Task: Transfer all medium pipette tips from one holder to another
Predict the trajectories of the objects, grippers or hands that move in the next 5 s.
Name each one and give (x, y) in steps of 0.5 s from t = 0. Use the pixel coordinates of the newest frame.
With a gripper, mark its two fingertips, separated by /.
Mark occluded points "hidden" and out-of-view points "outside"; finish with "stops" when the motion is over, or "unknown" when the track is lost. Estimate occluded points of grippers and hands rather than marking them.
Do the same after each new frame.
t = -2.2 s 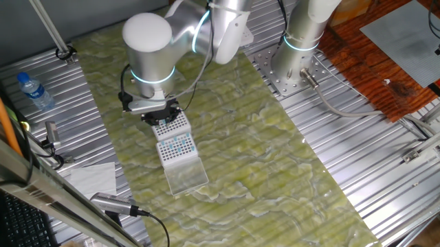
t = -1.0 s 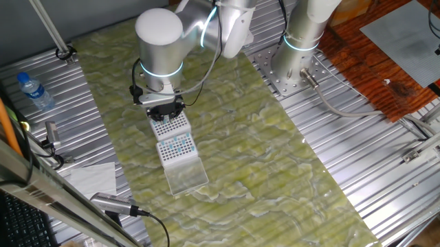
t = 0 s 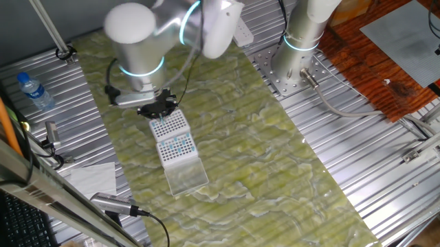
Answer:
blue pipette tip: (163, 121) (161, 123) (160, 130) (162, 141) (167, 148) (171, 149) stops
gripper: (163, 119)/(161, 120) (160, 119)/(159, 119) (161, 129)/(159, 129) (163, 144)/(161, 144) (165, 149)/(163, 149) (168, 148)/(167, 148) (170, 150)/(169, 150) (170, 151)/(169, 151) (171, 151)/(167, 151) (164, 135)/(157, 136) (157, 128)/(151, 129)

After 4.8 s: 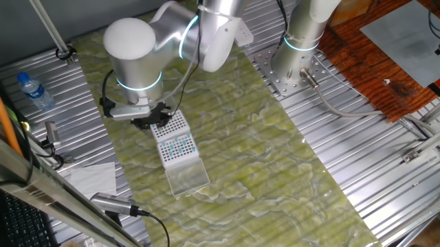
blue pipette tip: (155, 126) (155, 126) (155, 125) (155, 124) hidden hidden hidden (159, 143) (163, 145) stops
gripper: (159, 129)/(153, 130) (157, 127)/(151, 128) (156, 125)/(151, 125) (156, 123)/(152, 124) (155, 116)/(154, 116) (150, 120)/(148, 120) (151, 136)/(149, 136) (155, 144)/(154, 144) (160, 146)/(158, 146) stops

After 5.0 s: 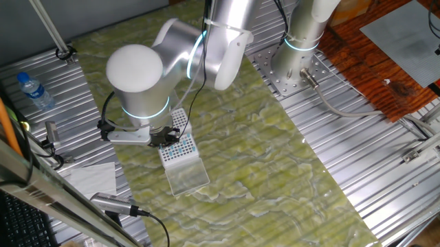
gripper: (163, 146)/(161, 146) (162, 147)/(160, 147) (159, 139)/(155, 139) (162, 124)/(150, 126) (169, 118)/(157, 119) (170, 115)/(159, 117) (170, 114)/(161, 115) (166, 111)/(162, 111) (161, 106)/(160, 106) (157, 119)/(155, 120) (160, 144)/(158, 144)

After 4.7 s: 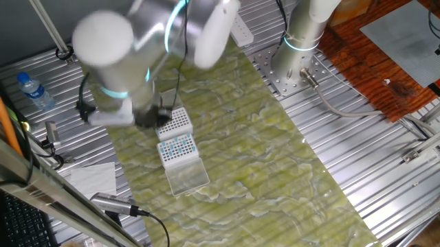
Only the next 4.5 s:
blue pipette tip: (159, 127) hidden (169, 153) (169, 154) (170, 155) stops
gripper: (158, 128)/(156, 128) (160, 148)/(158, 148) (164, 152)/(162, 151) (165, 153)/(163, 153) (166, 153)/(164, 152) (166, 152)/(164, 152) (166, 153)/(165, 153) (167, 153)/(163, 153) (174, 138)/(164, 137) (183, 129)/(182, 129)

